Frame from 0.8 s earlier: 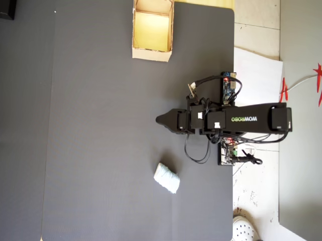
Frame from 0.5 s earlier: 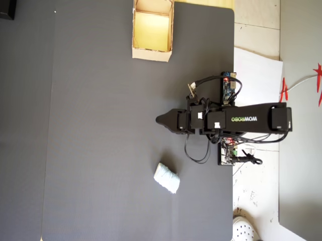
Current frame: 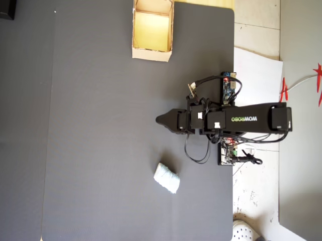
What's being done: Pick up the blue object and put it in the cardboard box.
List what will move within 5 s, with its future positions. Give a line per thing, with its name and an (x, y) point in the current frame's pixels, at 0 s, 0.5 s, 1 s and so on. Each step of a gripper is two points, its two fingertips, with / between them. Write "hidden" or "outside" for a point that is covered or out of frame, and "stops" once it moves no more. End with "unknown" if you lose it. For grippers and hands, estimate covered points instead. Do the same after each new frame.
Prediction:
gripper: (156, 119)/(160, 122) (156, 119)/(160, 122) (156, 119)/(160, 122) (156, 125)/(160, 126) (162, 144)/(166, 141) (168, 164)/(172, 157) (173, 178)/(176, 167) (171, 186)/(176, 170) (167, 189)/(174, 172) (165, 188)/(173, 172) (165, 182)/(173, 171)

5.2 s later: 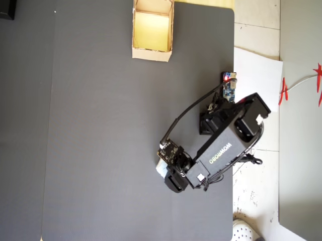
light blue thread spool: (169, 174) (164, 165) (160, 140) (156, 115) (155, 80) (155, 41) (151, 24) (143, 16) stops
gripper: (166, 179)/(173, 171) (161, 175)/(169, 164) (155, 147)/(162, 141) (149, 119)/(156, 119) (147, 79)/(152, 87) (148, 34)/(152, 51) (149, 17)/(152, 38) (147, 21)/(149, 43) (137, 64)/(142, 78) (141, 106)/(147, 112) (152, 119)/(156, 121)

